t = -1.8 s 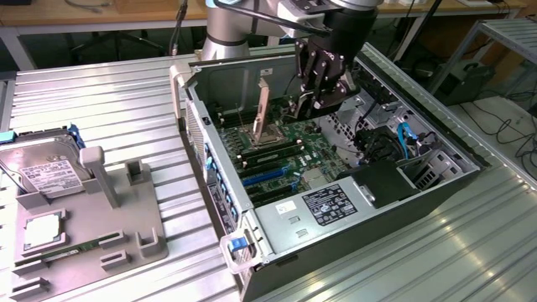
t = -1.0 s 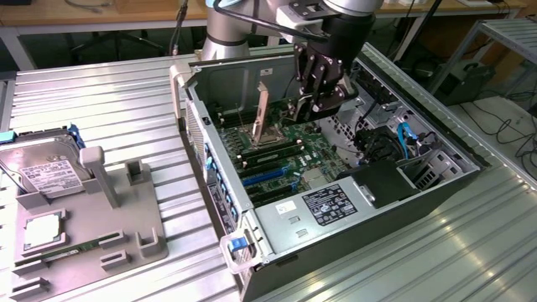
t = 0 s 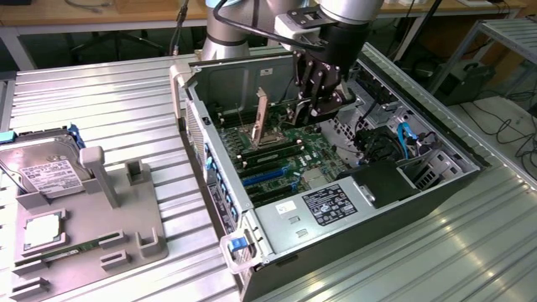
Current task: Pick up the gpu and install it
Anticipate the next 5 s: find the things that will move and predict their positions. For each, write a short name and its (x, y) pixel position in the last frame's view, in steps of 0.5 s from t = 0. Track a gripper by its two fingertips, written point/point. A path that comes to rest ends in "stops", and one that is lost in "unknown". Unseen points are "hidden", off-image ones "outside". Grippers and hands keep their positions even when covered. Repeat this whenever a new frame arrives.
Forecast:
graphics card with metal bracket: (298, 114) (295, 118) (293, 122) (290, 125) (287, 129) (284, 133) (281, 137) (279, 140) (277, 144) (274, 147) (271, 151)
gripper: (303, 114)/(309, 121) (301, 118)/(306, 125) (300, 121)/(305, 128) (299, 125)/(303, 132) (295, 129)/(299, 136) (291, 132)/(296, 139) (284, 137)/(289, 144) (284, 140)/(289, 147) (284, 142)/(289, 149) (281, 146)/(286, 153) (277, 150)/(281, 157)

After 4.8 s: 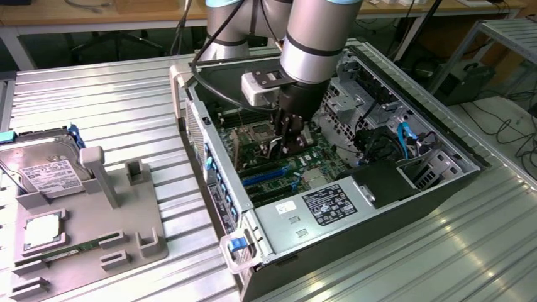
graphics card with metal bracket: (271, 149) (270, 152) (268, 156) (266, 159) (265, 160) (264, 161) (263, 162) stops
gripper: (278, 148)/(283, 155) (277, 152)/(281, 159) (274, 155)/(278, 162) (273, 157)/(277, 164) (271, 158)/(275, 166) (271, 160)/(275, 167) (270, 161)/(274, 168) stops

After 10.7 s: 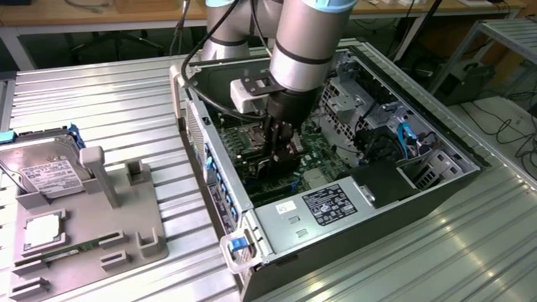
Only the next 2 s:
gripper: (268, 153)/(274, 164) (270, 147)/(276, 158) (272, 151)/(273, 154) stops

